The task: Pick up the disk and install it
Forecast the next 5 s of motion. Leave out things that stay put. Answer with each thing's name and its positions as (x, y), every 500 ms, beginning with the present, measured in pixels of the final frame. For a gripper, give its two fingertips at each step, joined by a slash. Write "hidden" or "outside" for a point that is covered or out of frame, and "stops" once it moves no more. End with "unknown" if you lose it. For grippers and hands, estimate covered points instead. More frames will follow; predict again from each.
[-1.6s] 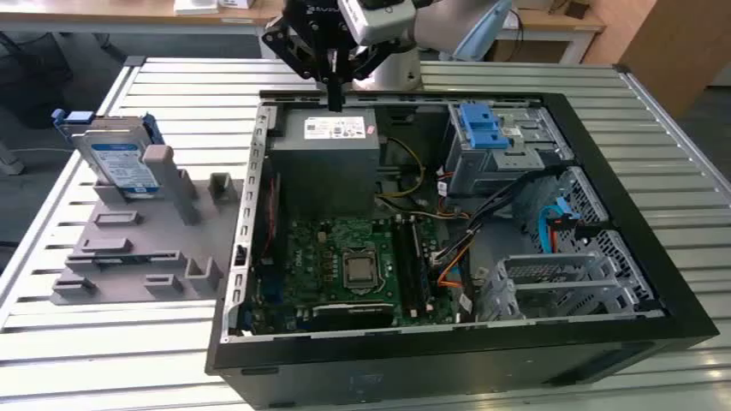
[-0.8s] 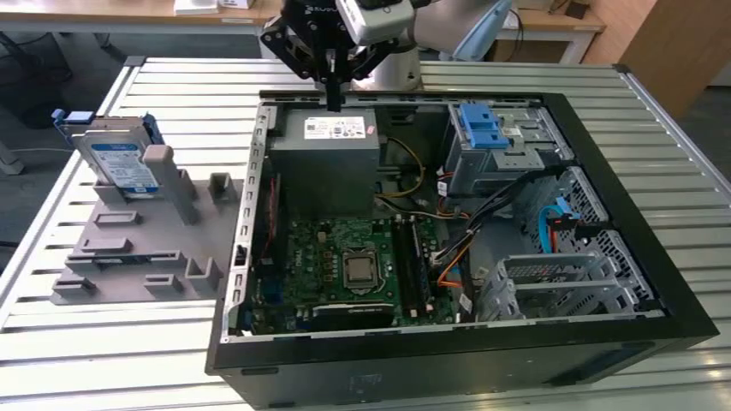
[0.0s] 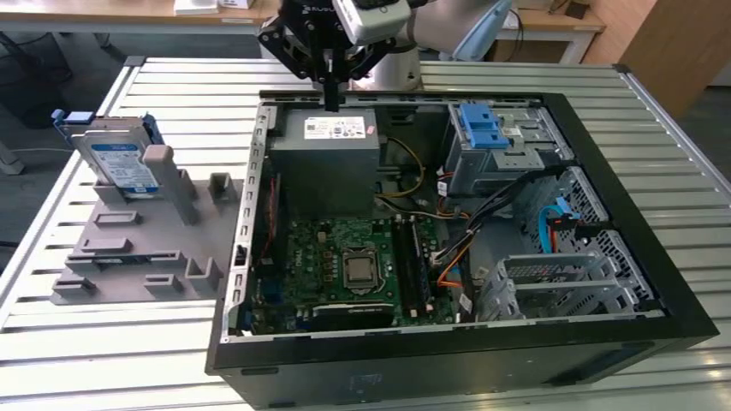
black robot gripper: (329, 110)/(336, 110) (327, 110)/(334, 110) (326, 110)/(332, 110) (324, 111)/(331, 111) (322, 111)/(328, 111) (319, 111)/(326, 111) (317, 111)/(324, 111) (315, 111)/(322, 111) (312, 112)/(319, 112) stops

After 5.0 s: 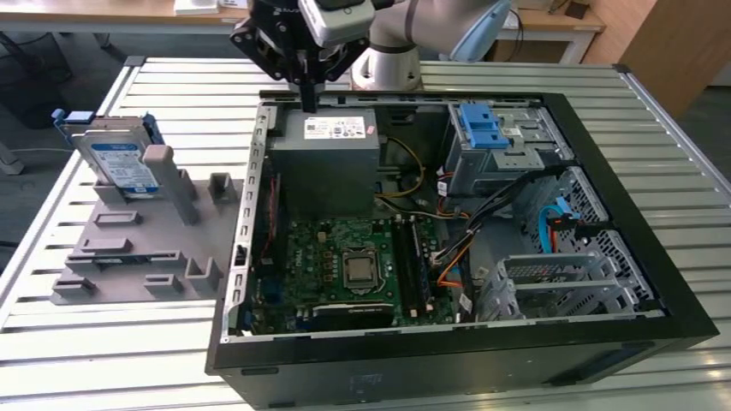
black robot gripper: (306, 112)/(313, 112) (303, 112)/(309, 112) (299, 112)/(306, 112) (295, 112)/(302, 112) (292, 112)/(298, 112) (288, 112)/(295, 112) (285, 112)/(292, 112) (281, 112)/(288, 112) (278, 111)/(285, 111) (274, 111)/(281, 111) (270, 111)/(277, 111)

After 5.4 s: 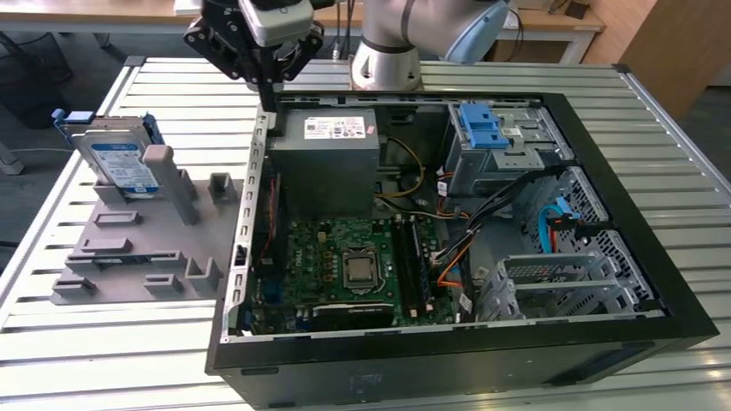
black robot gripper: (266, 111)/(273, 111) (263, 110)/(269, 110) (259, 109)/(266, 109) (257, 109)/(264, 109) (254, 109)/(261, 109) (251, 108)/(258, 108) (249, 108)/(256, 108) (246, 108)/(253, 108) (244, 108)/(251, 108) stops

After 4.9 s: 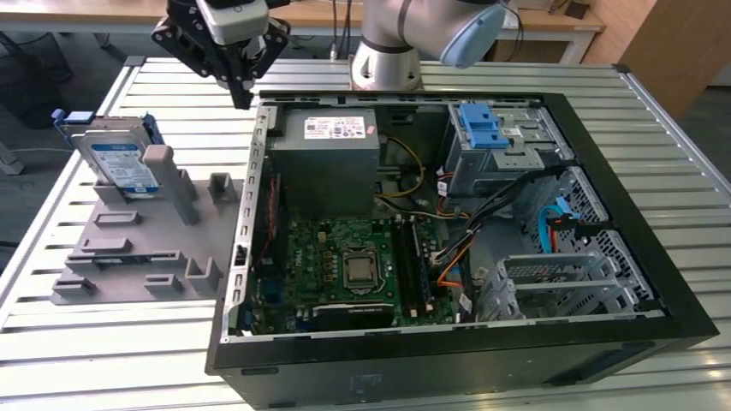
black robot gripper: (239, 107)/(246, 107) (236, 107)/(243, 107) (234, 107)/(241, 107) (231, 107)/(239, 107) (226, 107)/(234, 107) (222, 106)/(230, 106) (218, 106)/(226, 106) (214, 105)/(222, 105) (209, 104)/(217, 104) stops

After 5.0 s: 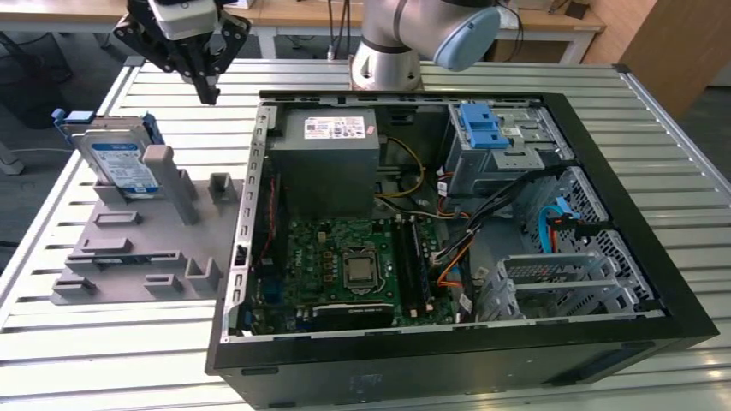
black robot gripper: (204, 103)/(212, 103) (203, 103)/(211, 103) (202, 103)/(210, 103) (199, 104)/(207, 104) (196, 104)/(204, 104) (192, 105)/(199, 105) (188, 105)/(195, 105) (184, 105)/(192, 105) (180, 105)/(187, 105) (175, 105)/(183, 105) (171, 106)/(178, 106)

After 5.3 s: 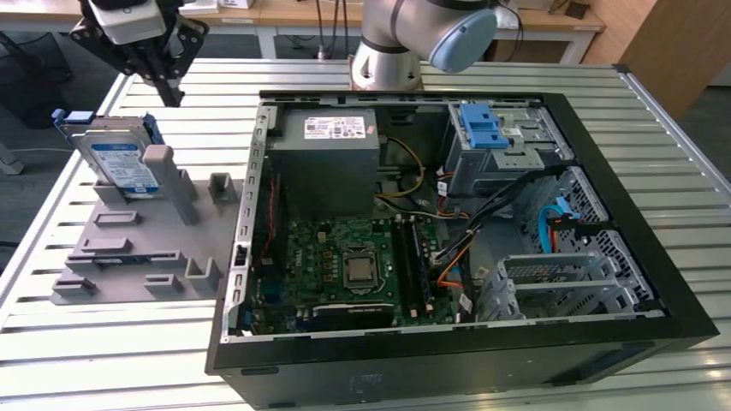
black robot gripper: (169, 106)/(176, 106) (164, 106)/(172, 106) (160, 106)/(168, 106) (156, 106)/(164, 106) (151, 107)/(159, 107) (147, 107)/(155, 107) (143, 107)/(151, 107) (139, 108)/(147, 108) (135, 108)/(143, 108) stops

